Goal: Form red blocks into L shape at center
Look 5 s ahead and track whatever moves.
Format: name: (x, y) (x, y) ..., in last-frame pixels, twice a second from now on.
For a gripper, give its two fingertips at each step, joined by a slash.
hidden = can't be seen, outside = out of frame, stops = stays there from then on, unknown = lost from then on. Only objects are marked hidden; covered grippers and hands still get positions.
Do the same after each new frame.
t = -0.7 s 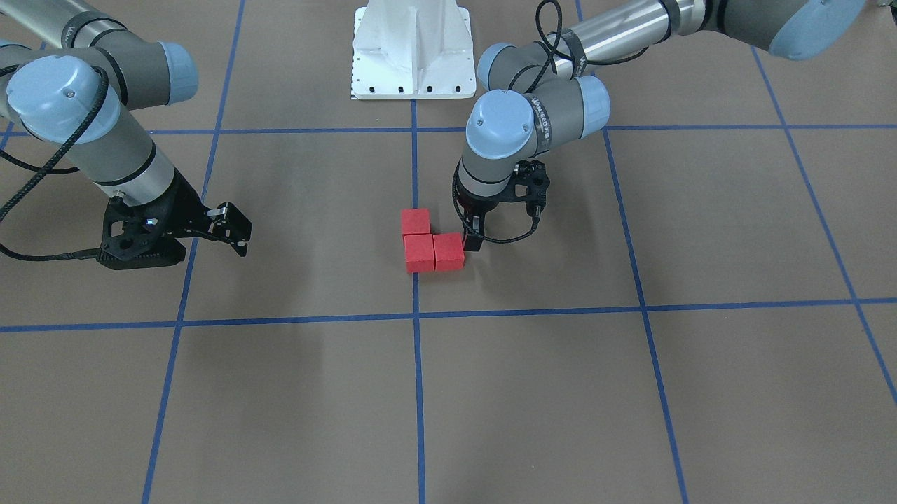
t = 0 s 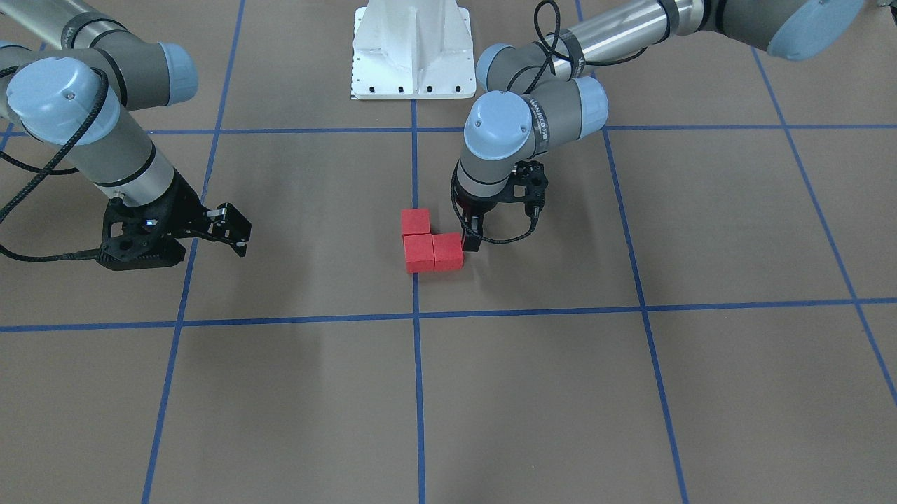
robot's left gripper: (466, 201)/(463, 244) (466, 203)/(463, 246) (476, 204)/(474, 248) (532, 173)/(517, 213) (668, 148)/(635, 174) (836, 156)/(790, 167) outside/(890, 173) outside outside/(895, 153) outside/(891, 144) outside/(890, 135)
robot's right gripper: (241, 252)/(185, 256) (241, 253)/(185, 257) (241, 253)/(185, 257) (217, 260)/(159, 263) (102, 269)/(39, 273) outside outside outside outside outside outside

